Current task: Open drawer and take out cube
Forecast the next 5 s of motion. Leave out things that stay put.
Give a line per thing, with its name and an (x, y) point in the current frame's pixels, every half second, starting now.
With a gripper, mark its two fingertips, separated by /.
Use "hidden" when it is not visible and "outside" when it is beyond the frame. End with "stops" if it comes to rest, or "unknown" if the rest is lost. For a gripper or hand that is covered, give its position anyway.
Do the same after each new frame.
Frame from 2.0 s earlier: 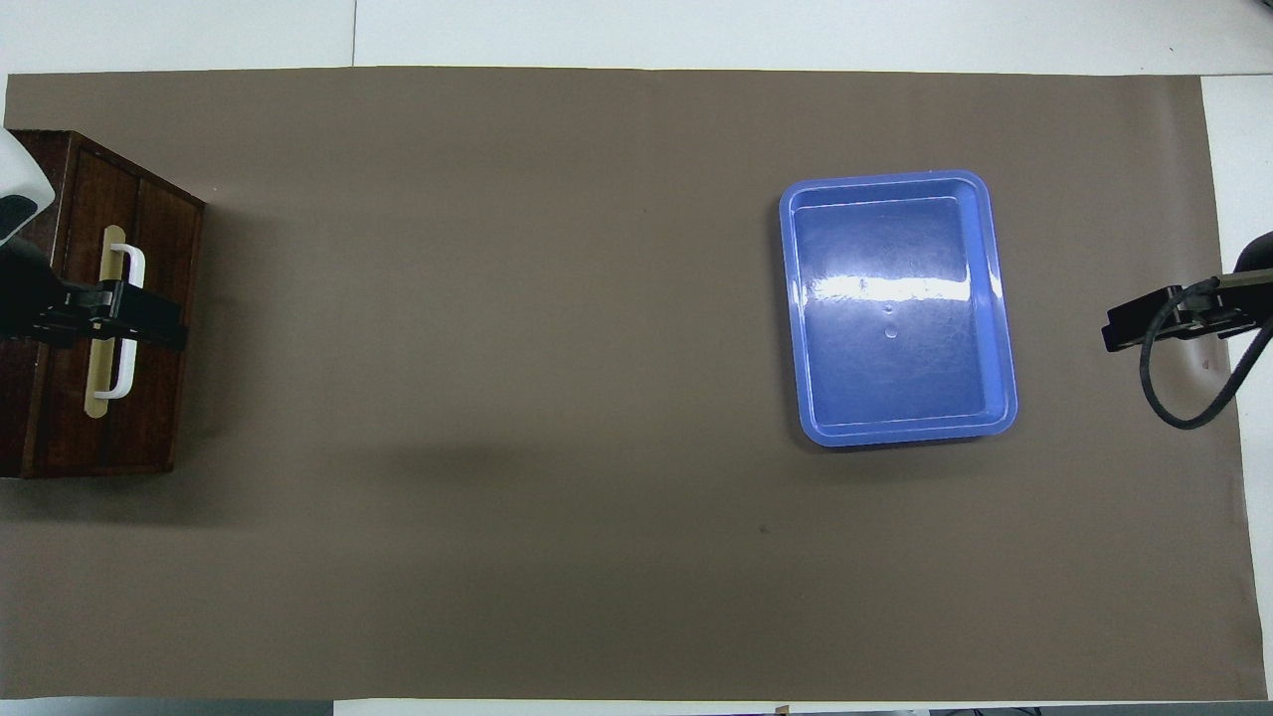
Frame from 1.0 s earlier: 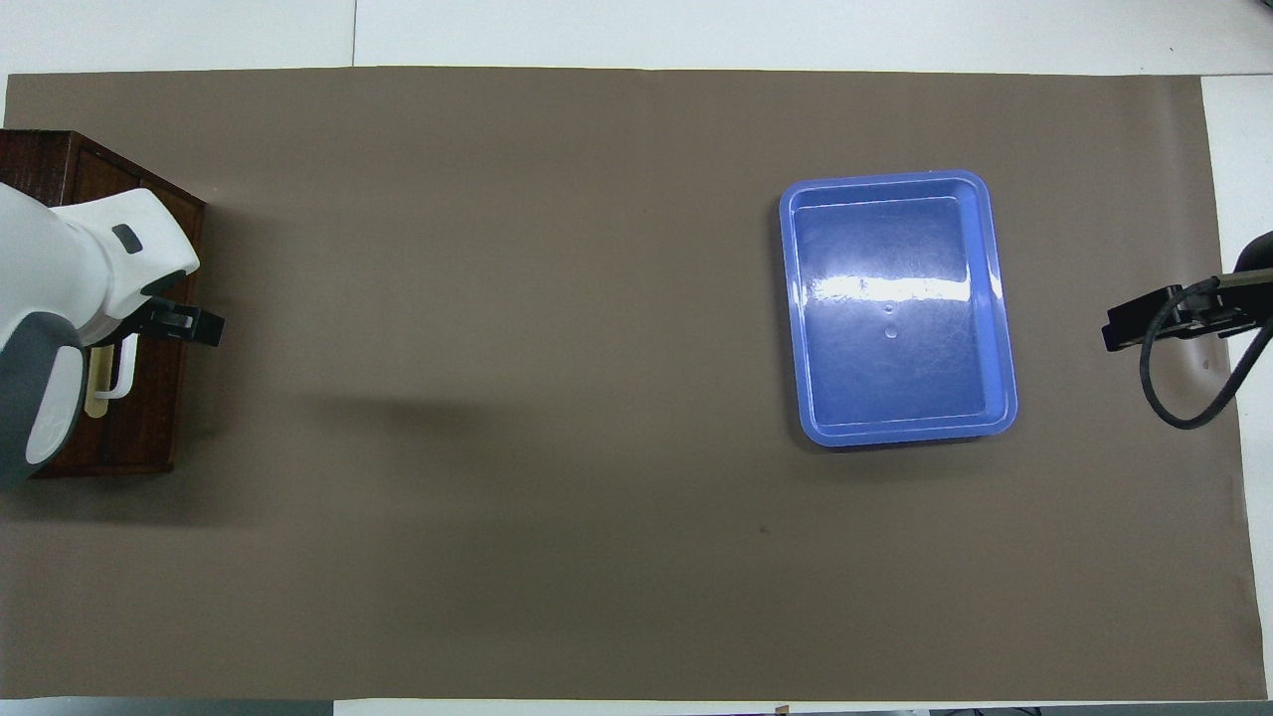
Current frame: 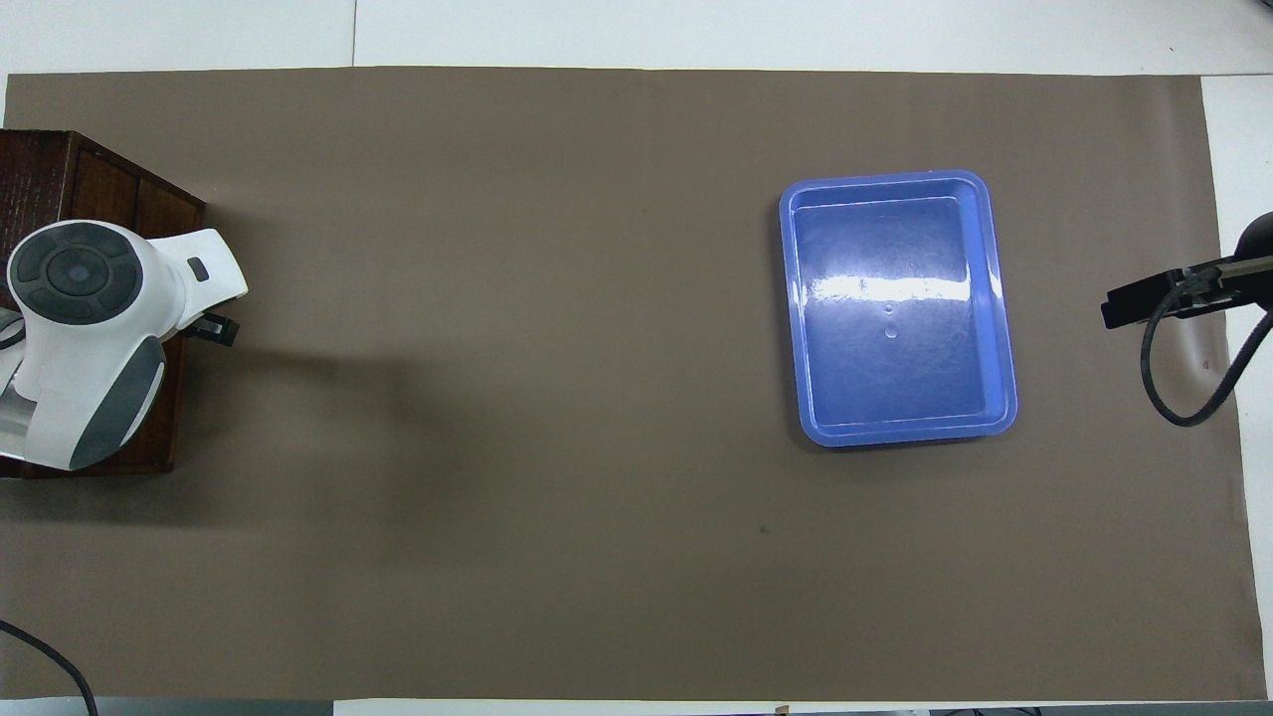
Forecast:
wooden drawer with white handle: (72, 308) (106, 308) (139, 310) stops
yellow cube: hidden hidden hidden hidden hidden (135, 342) (135, 342) (137, 339) (113, 322) (177, 301) (309, 285)
robot's left gripper: (205, 320)/(117, 292) (283, 313)/(199, 288) (328, 311)/(247, 289) (326, 305)/(242, 285) (271, 252)/(172, 259) (105, 233)/(31, 300) (122, 267)/(92, 347) (121, 283)/(102, 363) (112, 292)/(102, 340) (79, 249)/(67, 303) (301, 256)/(299, 312)
robot's right gripper: (1216, 295)/(1113, 314) (1210, 303)/(1108, 321) (1203, 315)/(1103, 332) (1207, 318)/(1107, 334) (1205, 323)/(1106, 340) (1205, 325)/(1105, 341) (1205, 325)/(1105, 341) (1201, 329)/(1102, 344) (1137, 354)/(1044, 334) (1011, 357)/(941, 304) (883, 356)/(840, 282)

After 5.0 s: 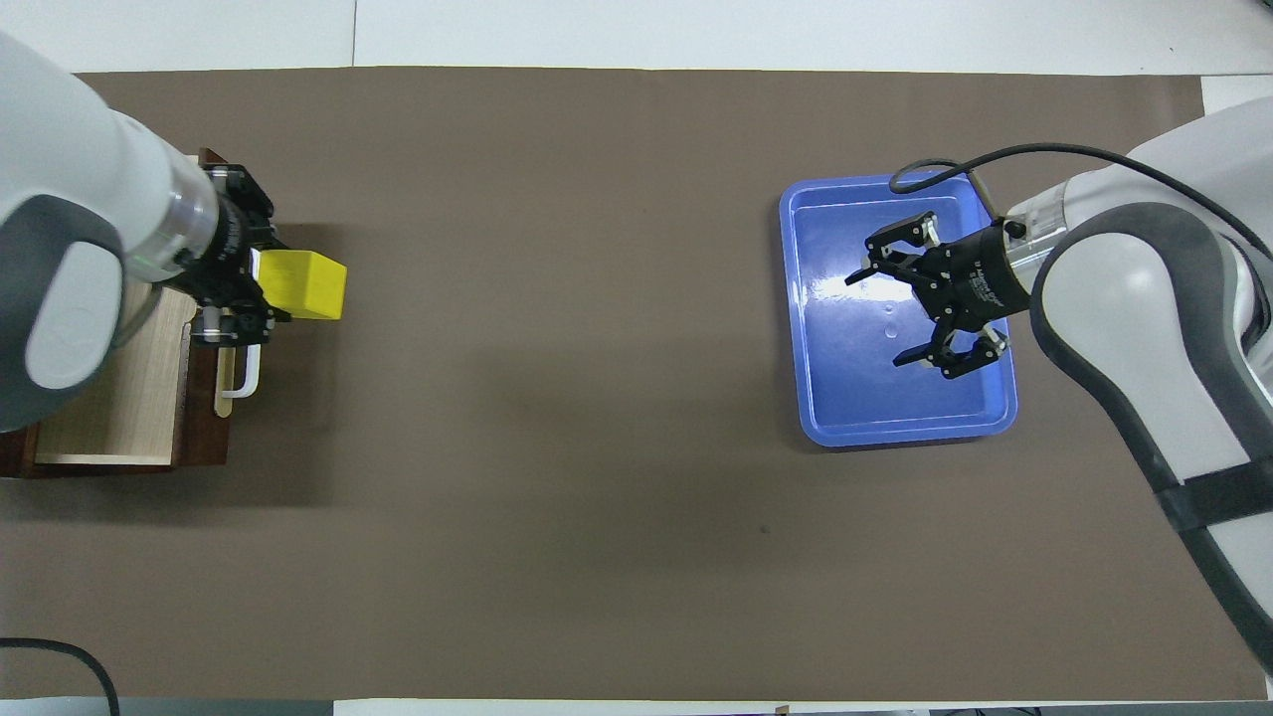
yellow cube: (302, 284) (470, 304) (549, 318) (547, 324) (566, 333) (586, 345) (588, 345) (586, 343) (581, 338) stops
robot's left gripper: (290, 253)/(288, 309) (439, 282)/(450, 330) (521, 297)/(532, 343) (517, 300)/(527, 346) (537, 313)/(548, 358) (557, 326)/(568, 371) (556, 326)/(568, 371) (555, 325)/(566, 370) (548, 319)/(560, 364) (547, 317)/(559, 362) (543, 308)/(559, 369)
robot's right gripper: (889, 355)/(845, 282) (794, 377)/(762, 297) (716, 385)/(688, 309) (655, 370)/(637, 294) (614, 375)/(595, 298) (602, 378)/(584, 301) (603, 370)/(589, 294) (602, 371)/(588, 295) (580, 368)/(572, 321) (579, 365)/(571, 321) (576, 356)/(568, 311)

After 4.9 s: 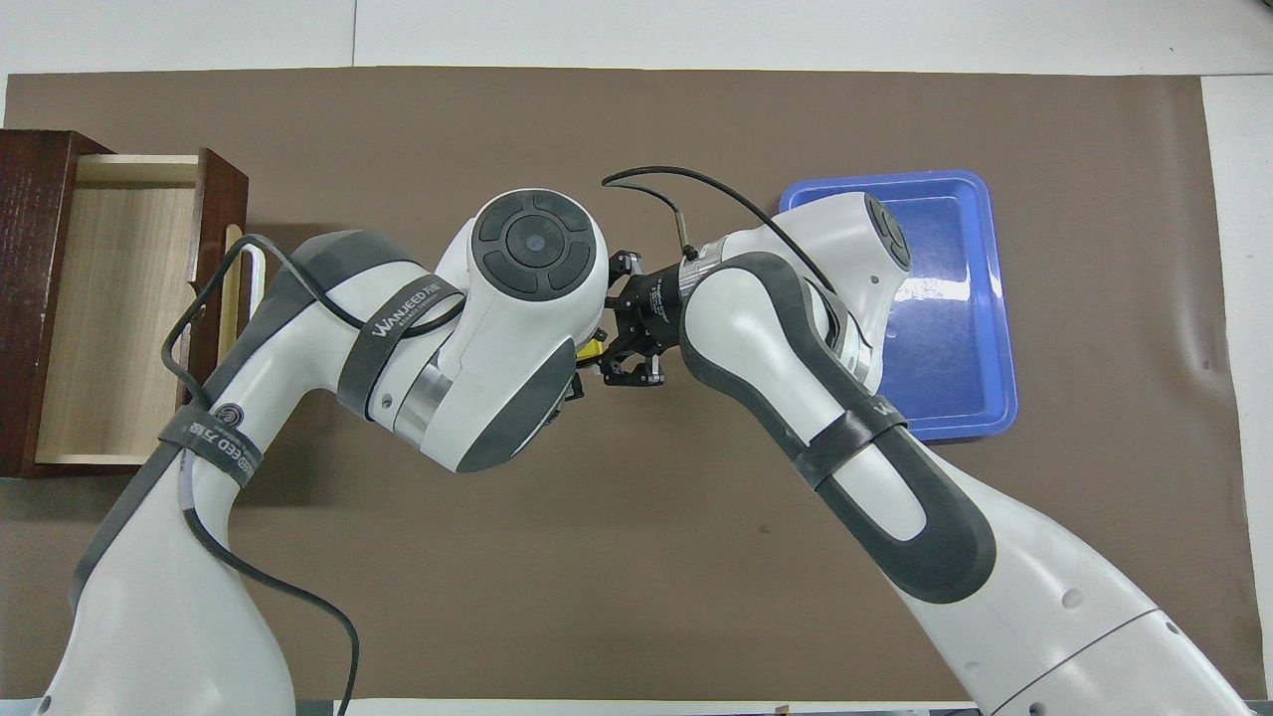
wooden drawer with white handle: (143, 310) (143, 310) (138, 310) (102, 309) (72, 308) stops
yellow cube: (577, 334) (575, 316) (676, 269) (775, 285) (866, 303) (899, 326) stops
robot's left gripper: (545, 314)/(559, 363) (466, 272)/(488, 349) (315, 249)/(324, 324) (151, 232)/(151, 309) (157, 236)/(143, 313) (195, 249)/(114, 307) (158, 288)/(56, 306) (158, 345)/(51, 346) (170, 368)/(65, 366) (162, 361)/(53, 356) (158, 358)/(49, 350)
robot's right gripper: (577, 361)/(569, 317) (580, 344)/(572, 298) (685, 288)/(682, 243) (804, 280)/(801, 238) (855, 330)/(849, 291) (898, 351)/(890, 312) (901, 352)/(892, 313) (911, 362)/(895, 295) (976, 315)/(941, 250) (1081, 299)/(1016, 252) (1233, 319)/(1131, 312)

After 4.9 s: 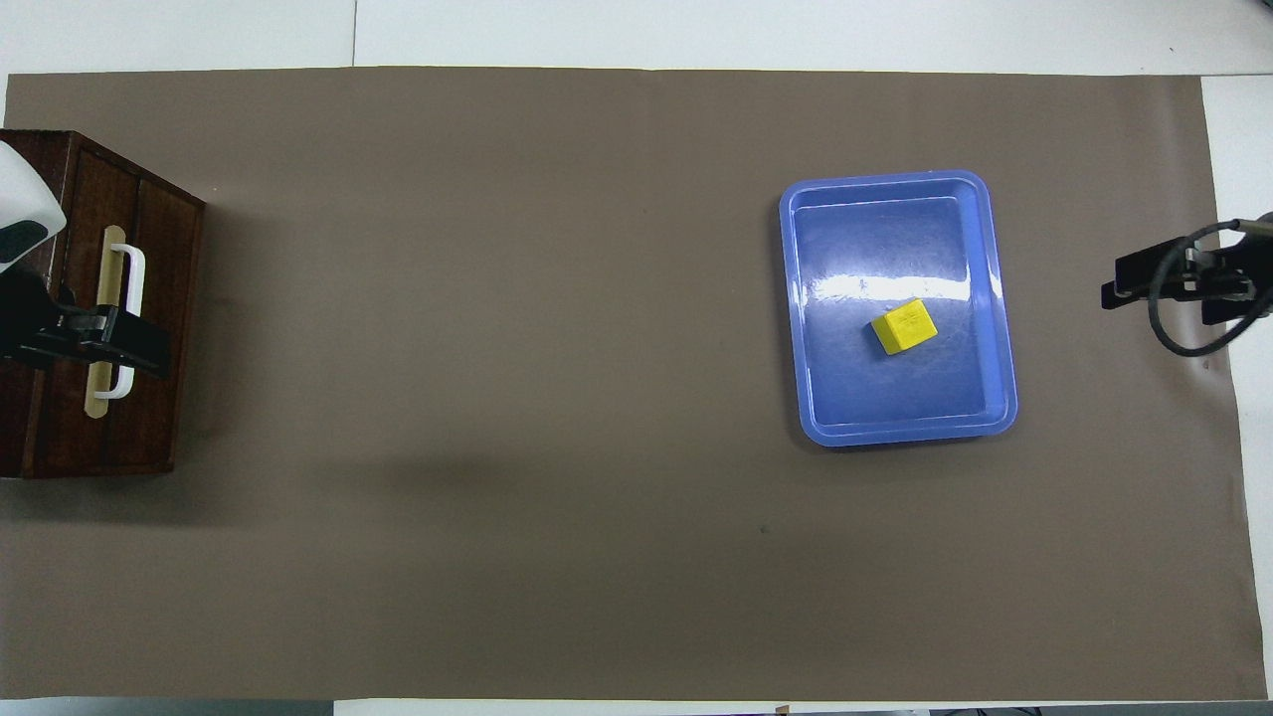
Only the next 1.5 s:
robot's left gripper: (156, 358)/(47, 351) (162, 358)/(53, 349) (166, 341)/(54, 347) (173, 334)/(63, 341)
robot's right gripper: (1205, 311)/(1110, 297) (1265, 328)/(1155, 344) stops

